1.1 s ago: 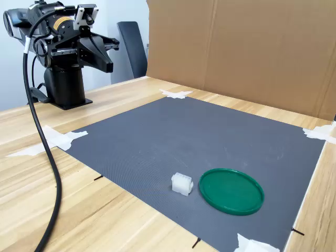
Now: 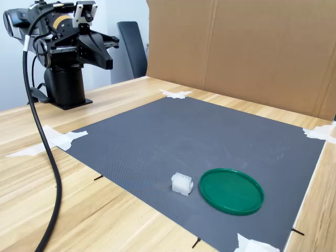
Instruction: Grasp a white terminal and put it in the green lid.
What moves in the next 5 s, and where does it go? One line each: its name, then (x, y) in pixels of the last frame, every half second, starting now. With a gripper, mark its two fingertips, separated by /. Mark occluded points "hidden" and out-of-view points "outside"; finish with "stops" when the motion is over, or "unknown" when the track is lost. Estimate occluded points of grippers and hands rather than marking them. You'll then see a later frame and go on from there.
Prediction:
black robot gripper: (108, 65)/(111, 65) (120, 46)/(122, 45) (147, 33)/(149, 32) (187, 30)/(189, 28) (204, 35)/(205, 33) (180, 40)/(182, 38) (151, 70)/(153, 68) (163, 108)/(165, 105) (172, 117)/(179, 110) (161, 129)/(179, 113) (174, 163)/(190, 140)

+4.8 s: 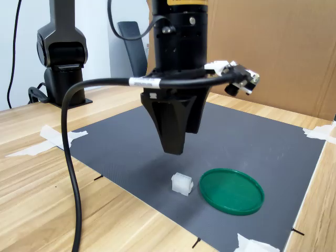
white terminal: (182, 184) (182, 184) (182, 184) (182, 184) (183, 182) (211, 135) (224, 162) (227, 181) stops
black robot gripper: (173, 153)/(191, 132) (175, 178)/(190, 152) (174, 194)/(188, 166) (178, 194)/(186, 178) (179, 190)/(185, 180) (206, 144)/(212, 135) (223, 170)/(226, 161) (225, 190)/(227, 180) (235, 175)/(237, 154) (253, 55)/(251, 48) (207, 16)/(209, 14)

